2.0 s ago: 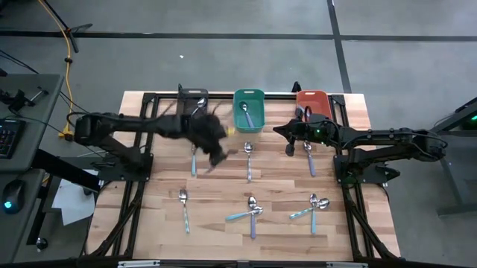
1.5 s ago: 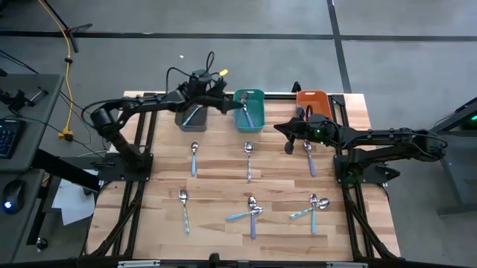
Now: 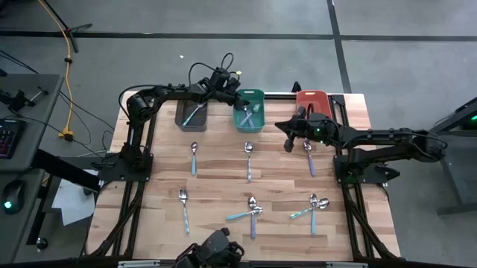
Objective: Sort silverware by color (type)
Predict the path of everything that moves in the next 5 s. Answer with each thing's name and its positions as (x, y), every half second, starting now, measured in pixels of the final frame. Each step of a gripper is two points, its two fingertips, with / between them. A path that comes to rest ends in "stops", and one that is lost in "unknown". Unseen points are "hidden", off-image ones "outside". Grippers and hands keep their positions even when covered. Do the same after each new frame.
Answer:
robot's left gripper: (248, 103)/(249, 104) (250, 98)/(250, 98) (241, 113)/(241, 113) (233, 128)/(233, 128) (237, 139)/(237, 139) (237, 139)/(237, 139) (236, 142)/(236, 142) (235, 144)/(235, 144) (234, 139)/(234, 139) (228, 124)/(228, 124) (228, 123)/(228, 123)
robot's right gripper: (275, 124)/(275, 124) (277, 122)/(277, 122) (279, 127)/(279, 127) (277, 143)/(277, 143) (277, 151)/(279, 146) (273, 155)/(276, 150) (280, 170)/(282, 164) (268, 184)/(269, 177) (267, 174)/(267, 167) (266, 135)/(267, 133) (269, 122)/(269, 122)

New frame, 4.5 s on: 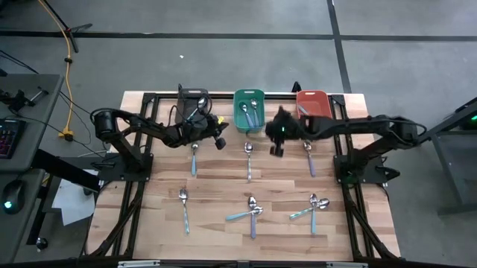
green plastic bin: (249, 110) (250, 111) (251, 111) (261, 124) (261, 124) (259, 122) (256, 119) (254, 118) (253, 116) (252, 113) (253, 111)
purple-handled spoon: (256, 113) (257, 113) (258, 113) (270, 128) (269, 129) (267, 126) (264, 122) (262, 121) (262, 119) (261, 117) (261, 115)
purple-handled spoon: (247, 115) (248, 115) (249, 115) (259, 130) (259, 130) (258, 128) (254, 125) (253, 124) (252, 123) (250, 120) (251, 117)
robot's left gripper: (228, 124)/(228, 124) (228, 123)/(228, 123) (231, 139)/(231, 139) (231, 150)/(231, 150) (233, 150)/(233, 150) (242, 138)/(242, 138) (237, 124)/(237, 124) (237, 140)/(237, 140) (245, 142)/(245, 142) (241, 130)/(241, 130) (237, 126)/(237, 126)
robot's right gripper: (266, 135)/(267, 133) (269, 122)/(269, 122) (254, 131)/(254, 131) (262, 137)/(262, 137) (277, 127)/(277, 127) (275, 120)/(275, 120) (268, 109)/(268, 109) (273, 113)/(273, 113) (271, 140)/(271, 140) (264, 134)/(264, 134) (264, 129)/(264, 129)

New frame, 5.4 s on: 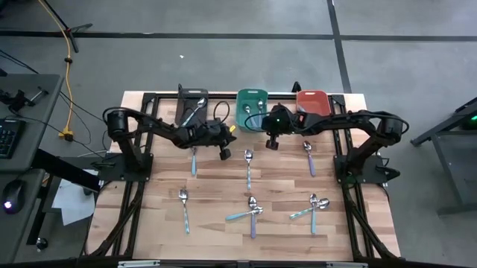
light-blue-handled spoon: (245, 214) (245, 214) (245, 214) (245, 214) (245, 214) (245, 211) (243, 210) (241, 208) (269, 158) (306, 118) (314, 109)
robot's left gripper: (236, 139)/(236, 139) (233, 156)/(233, 156) (229, 167)/(229, 167) (226, 171)/(226, 171) (226, 171)/(226, 171) (226, 171)/(226, 171) (225, 172)/(225, 172) (225, 170)/(225, 170) (218, 165)/(218, 165) stops
robot's right gripper: (262, 129)/(262, 129) (256, 149)/(256, 149) (253, 194)/(253, 187) (247, 211)/(246, 204) (245, 215)/(244, 208) (245, 214)/(244, 208) (243, 210)/(243, 210) (238, 210)/(238, 209) (266, 164)/(266, 164) (308, 115)/(308, 114) (313, 110)/(313, 109)

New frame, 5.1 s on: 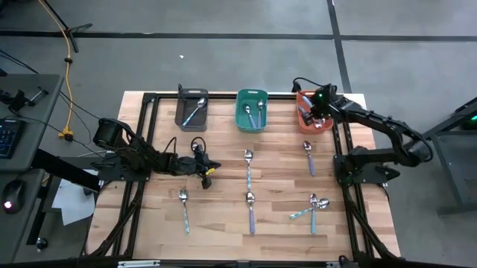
robot's left gripper: (221, 165)/(221, 165) (221, 167)/(221, 167) (221, 167)/(221, 167) (221, 167)/(221, 167) (221, 164)/(221, 164) (226, 163)/(226, 163) (230, 160)/(230, 160) (215, 155)/(216, 157) (219, 151)/(220, 153) stops
robot's right gripper: (312, 110)/(313, 110) (311, 112)/(311, 111) (311, 112)/(311, 111) (310, 109)/(313, 107) (300, 107)/(300, 107) (281, 114)/(281, 114) (275, 119)/(275, 119) (273, 125)/(273, 125) (272, 126)/(272, 126) (277, 148)/(277, 148) (299, 193)/(299, 187)

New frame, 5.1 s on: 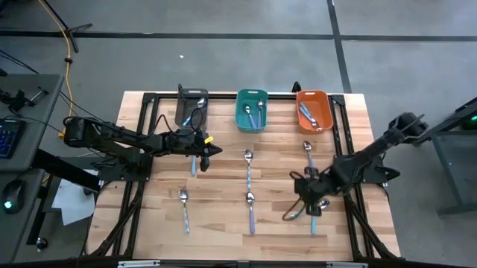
spoon with blue patterned handle: (311, 208) (311, 208) (309, 207) (302, 200) (277, 172) (260, 161) (252, 157) (250, 157) (238, 141) (219, 116) (206, 107)
robot's left gripper: (222, 151)/(222, 151) (222, 151)/(222, 151) (222, 151)/(222, 151) (222, 153)/(222, 153) (226, 155)/(226, 157) (235, 159)/(235, 163) (240, 163)/(241, 167) (239, 165)/(239, 165) (238, 157)/(239, 158) (223, 129)/(223, 130) (190, 121)/(191, 122)
robot's right gripper: (301, 199)/(301, 193) (307, 212)/(307, 205) (306, 209)/(306, 207) (301, 205)/(301, 205) (272, 168)/(272, 168) (257, 155)/(257, 155) (249, 154)/(249, 154) (247, 154)/(247, 154) (245, 149)/(243, 145) (255, 142)/(255, 141) (260, 143)/(260, 143)

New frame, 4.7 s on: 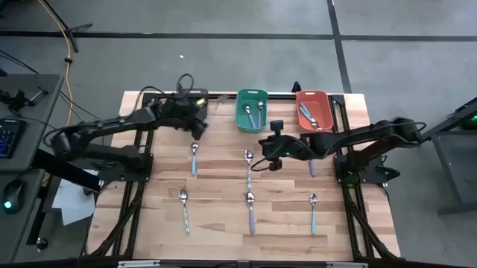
spoon with blue patterned handle: (211, 106) (203, 108) (196, 109) stops
purple-handled spoon: (309, 159) (309, 159) (309, 159) (309, 159) (309, 159) (309, 159) (310, 158) (314, 158) (312, 157) (298, 147) (269, 116)
robot's left gripper: (207, 124)/(207, 125) (186, 118)/(187, 119) (186, 119)/(187, 120) (186, 113)/(188, 115) (201, 107)/(203, 108) (211, 117)/(212, 119) (212, 122)/(213, 123) (214, 126)/(215, 128) stops
robot's right gripper: (259, 142)/(259, 142) (260, 142)/(260, 142) (260, 142)/(260, 142) (260, 141)/(260, 141) (256, 146)/(256, 146) (283, 153)/(284, 152) (304, 159)/(309, 157) (309, 153)/(313, 151) (309, 151)/(312, 150) (292, 146)/(293, 146) (266, 114)/(266, 114)

